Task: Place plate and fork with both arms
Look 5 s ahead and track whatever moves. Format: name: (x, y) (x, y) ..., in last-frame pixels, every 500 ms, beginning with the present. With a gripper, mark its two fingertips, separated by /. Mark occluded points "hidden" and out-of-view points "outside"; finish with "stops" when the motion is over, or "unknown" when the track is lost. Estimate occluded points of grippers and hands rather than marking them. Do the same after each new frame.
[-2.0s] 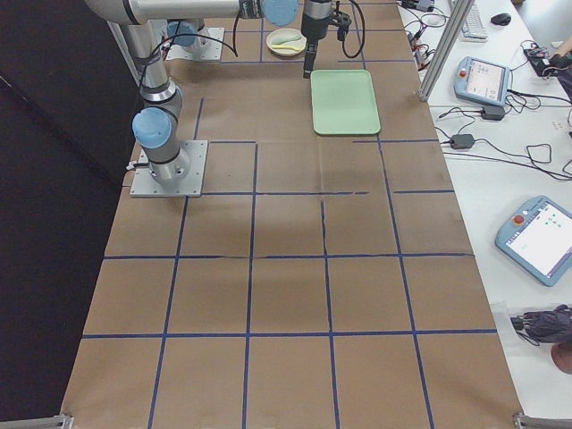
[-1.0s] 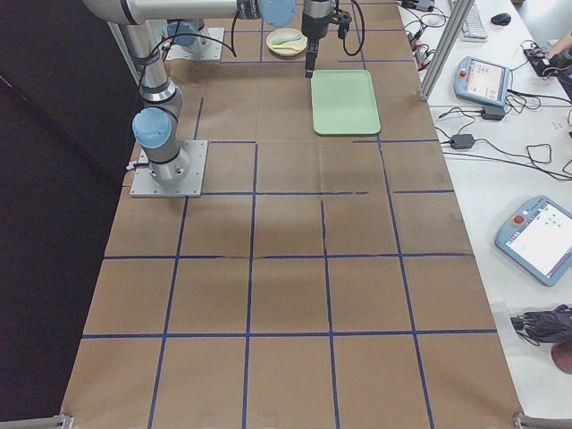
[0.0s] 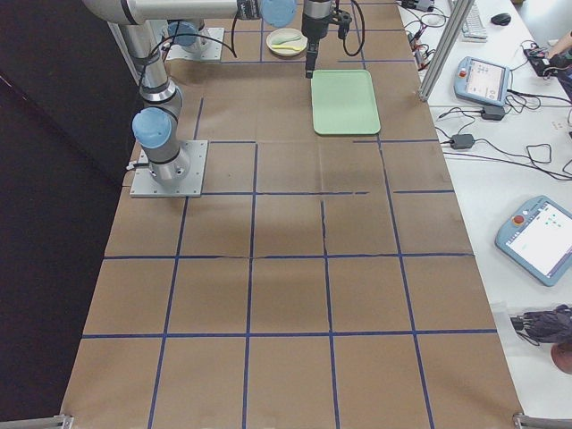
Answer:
robot's left gripper: outside outside outside (299, 3)/(296, 13) (293, 17)/(290, 25) (287, 25)/(284, 32) (285, 29)/(284, 34) (284, 32)/(284, 34) (285, 33)/(285, 33) (288, 33)/(288, 33) (291, 31)/(291, 31)

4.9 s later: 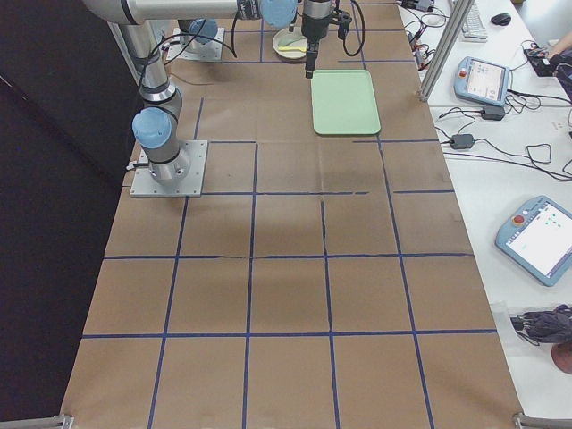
white round plate: (292, 43) (305, 47) (319, 51) (331, 60) (342, 77) (351, 92) stops
yellow plastic fork: (294, 49) (308, 53) (321, 57) (333, 67) (344, 84) (353, 99) stops
pale green spoon: (291, 41) (304, 44) (317, 47) (328, 57) (338, 74) (346, 89) stops
robot's left gripper: (290, 32)/(290, 32) (292, 30)/(292, 30) (303, 37)/(303, 37) (324, 50)/(324, 50) (336, 68)/(336, 68) (338, 82)/(339, 82) (335, 82)/(338, 84) (329, 66)/(335, 71) (315, 31)/(319, 39) outside outside
robot's right gripper: (312, 60)/(309, 77) (312, 60)/(309, 78) (312, 60)/(309, 78) (311, 60)/(309, 78) (311, 60)/(309, 78) (311, 60)/(309, 78) (311, 60)/(309, 78) (311, 60)/(309, 78) (312, 60)/(309, 77) (322, 60)/(321, 77) (330, 54)/(331, 71)

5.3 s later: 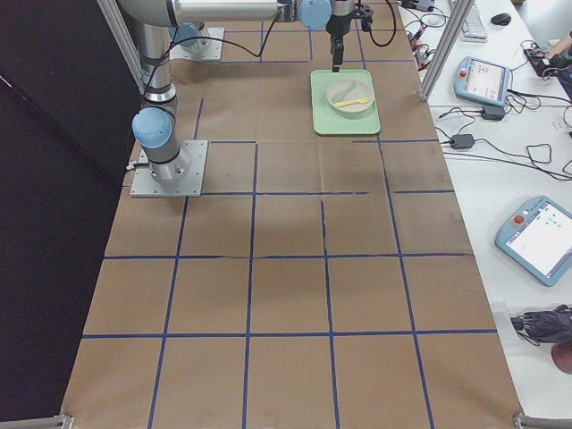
robot's right gripper: (334, 55)/(336, 72) (347, 56)/(351, 72) (353, 67)/(359, 82) (353, 78)/(360, 93) (350, 87)/(357, 100) (351, 90)/(358, 104) (351, 92)/(356, 102) (349, 98)/(352, 105) stops

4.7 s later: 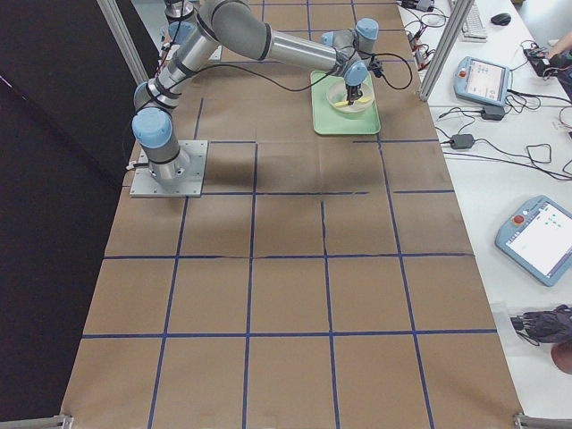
yellow plastic fork: (353, 102) (356, 100) (358, 99) (360, 99) (356, 110) (352, 122) stops
robot's right gripper: (349, 102)/(350, 104) (351, 100)/(353, 102) (352, 91)/(353, 94) (355, 99)/(356, 102) (349, 114)/(349, 117) (347, 122)/(348, 125) (348, 122)/(348, 126) (350, 110)/(350, 125) (347, 96)/(347, 111) (326, 76)/(326, 93) (305, 63)/(305, 80)

